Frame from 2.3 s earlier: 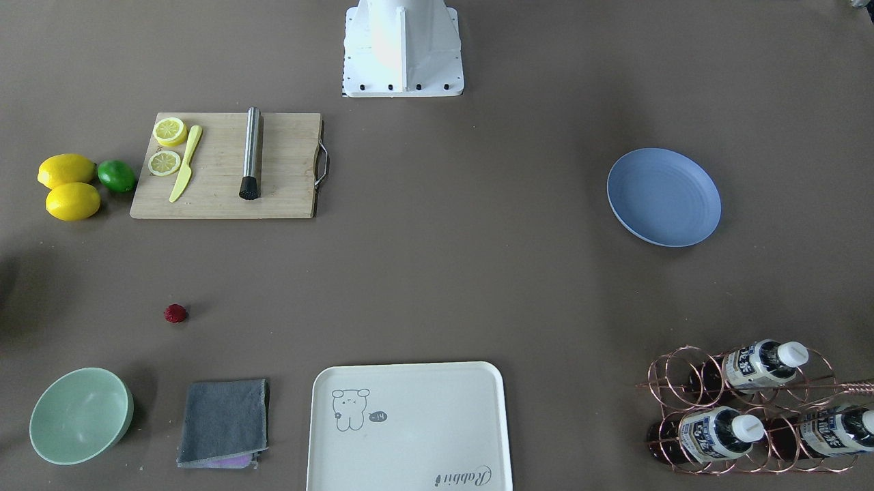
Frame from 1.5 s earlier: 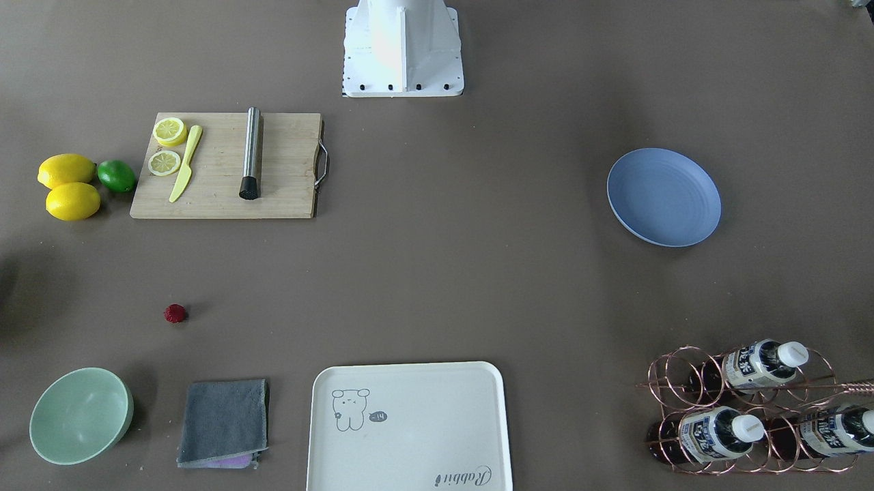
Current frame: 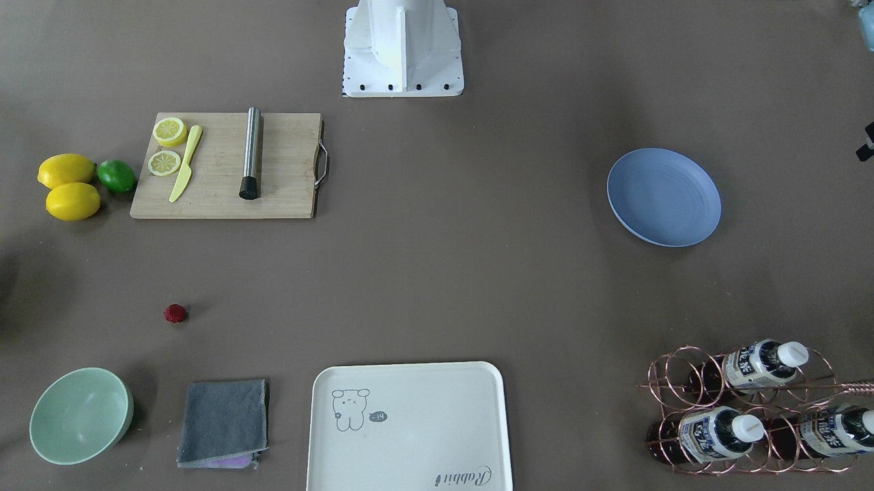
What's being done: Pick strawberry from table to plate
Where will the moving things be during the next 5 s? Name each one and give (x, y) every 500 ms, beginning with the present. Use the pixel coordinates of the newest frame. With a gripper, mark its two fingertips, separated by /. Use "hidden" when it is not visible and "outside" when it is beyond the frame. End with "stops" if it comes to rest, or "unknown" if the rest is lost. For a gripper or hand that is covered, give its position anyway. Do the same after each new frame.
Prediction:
blue plate: (664, 198) (664, 198) (664, 198) (664, 198) (660, 197) (652, 196) (645, 194) (586, 193) (512, 191) (439, 190) (417, 189)
robot's left gripper: outside/(861, 158) (853, 187)/(807, 181) (780, 212)/(739, 205) (747, 230)/(710, 223) (723, 225)/(691, 216) (712, 215)/(699, 211) (699, 206)/(697, 205) (653, 208)/(651, 207) (559, 209)/(557, 209) (487, 193)/(485, 193) (463, 188)/(461, 188)
robot's right gripper: outside outside outside outside outside outside outside outside (56, 237)/outside (149, 281)/(94, 290) (194, 302)/(141, 309)

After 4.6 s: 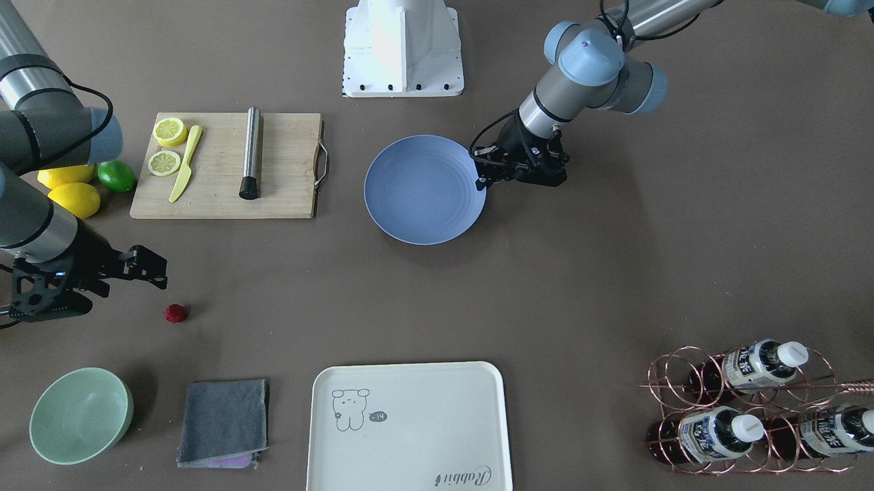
blue plate: (425, 190) (415, 189) (406, 188) stops
red strawberry: (175, 314) (175, 314) (175, 314) (177, 314) (210, 291) (254, 260) (337, 214) (369, 200) (385, 195) (401, 190) (404, 190)
robot's left gripper: (480, 190)/(478, 190) (461, 188)/(458, 188) (459, 188)/(456, 188) (460, 188)/(457, 188) (474, 189)/(447, 186) (537, 207)/(499, 203) (651, 230)/(610, 222) (695, 234)/(653, 226) (696, 234)/(655, 225) (697, 232)/(656, 223) (723, 227)/(681, 218)
robot's right gripper: (164, 285)/(110, 293) (195, 308)/(143, 315) (198, 315)/(151, 321) (196, 315)/(167, 318) (194, 315)/(176, 317) (256, 272)/(237, 274) (365, 207)/(348, 208) (407, 200)/(392, 200) (412, 194)/(397, 194) (417, 192)/(376, 192) (288, 219)/(234, 223)

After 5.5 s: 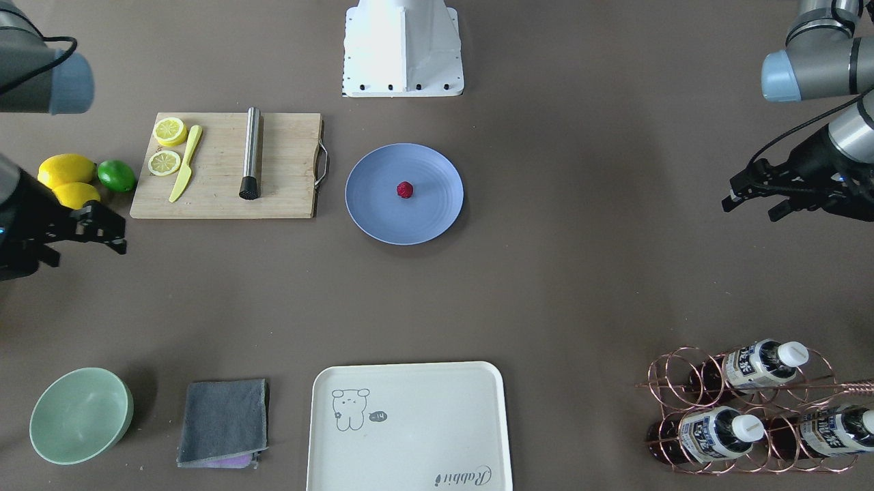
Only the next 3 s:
robot's left gripper: (802, 214)/(756, 204) outside/(856, 179) outside outside outside stops
robot's right gripper: (49, 260)/outside outside outside stops

